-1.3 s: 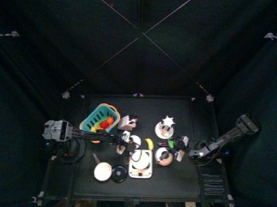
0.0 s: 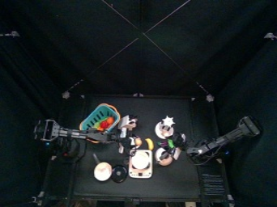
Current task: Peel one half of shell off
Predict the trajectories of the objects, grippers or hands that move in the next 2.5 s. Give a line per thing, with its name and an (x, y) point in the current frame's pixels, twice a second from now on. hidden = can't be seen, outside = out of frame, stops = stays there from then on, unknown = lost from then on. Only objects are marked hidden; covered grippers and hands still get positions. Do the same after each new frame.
brown egg: (137, 142) (143, 139) (148, 141) stops
robot's left gripper: (136, 141) (142, 141) (145, 143) (146, 141) stops
robot's right gripper: (165, 142) (158, 143) (155, 139) (153, 139) stops

